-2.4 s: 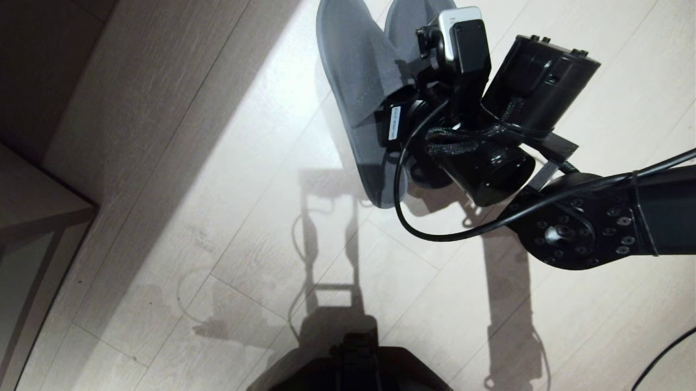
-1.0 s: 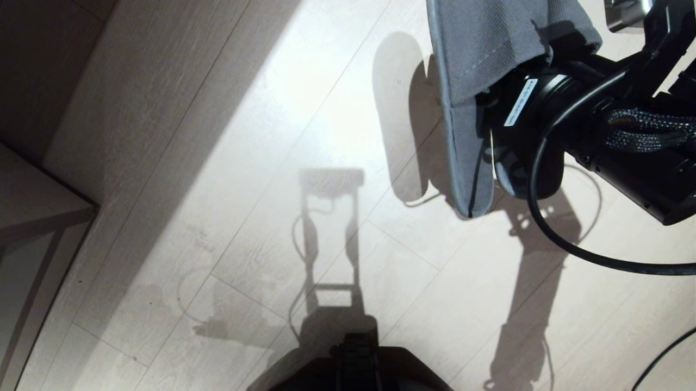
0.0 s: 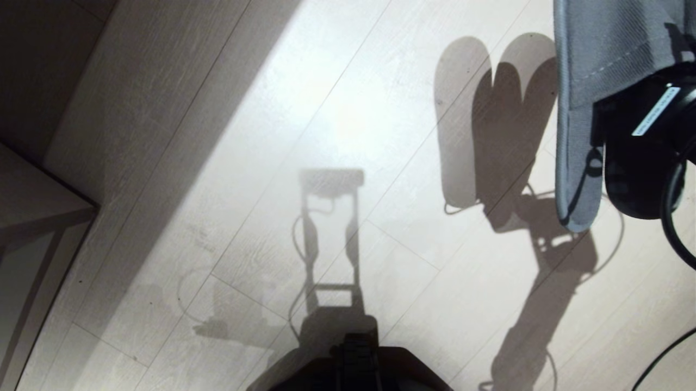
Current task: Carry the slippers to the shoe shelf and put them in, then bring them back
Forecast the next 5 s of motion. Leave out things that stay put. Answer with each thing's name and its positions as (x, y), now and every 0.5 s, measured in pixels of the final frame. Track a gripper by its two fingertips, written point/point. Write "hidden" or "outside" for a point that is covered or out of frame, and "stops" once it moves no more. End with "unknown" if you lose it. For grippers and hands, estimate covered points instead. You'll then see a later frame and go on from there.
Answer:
gray slipper: (604, 76) (682, 152) hidden (678, 344) (673, 350) (668, 357) stops
gray slipper: (655, 92) hidden hidden hidden hidden (691, 337) stops
robot's right gripper: (617, 68)/(619, 69) outside outside outside outside stops

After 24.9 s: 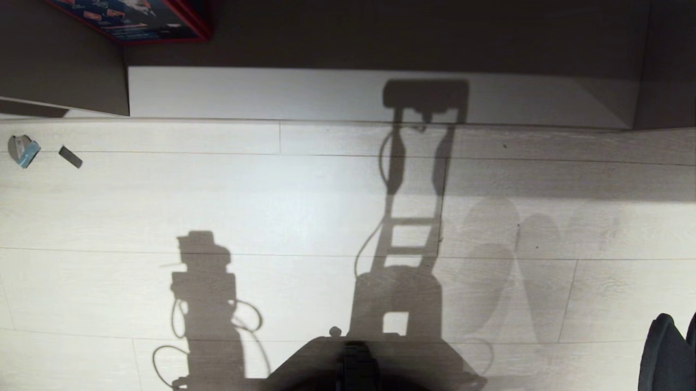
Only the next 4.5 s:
gray slipper: (667, 361) (667, 361) (666, 361) (675, 353) (649, 335) (601, 295) (567, 268) (568, 245) (569, 199) (562, 158)
gray slipper: (692, 339) (692, 339) (691, 339) hidden (675, 273) (631, 244) (600, 221) (607, 203) (620, 171) (614, 143)
robot's right gripper: outside outside outside outside (675, 359)/(677, 357) (600, 281)/(601, 280) (564, 226)/(566, 224) (566, 228)/(568, 227) (576, 190)/(578, 189) (575, 153)/(577, 153)

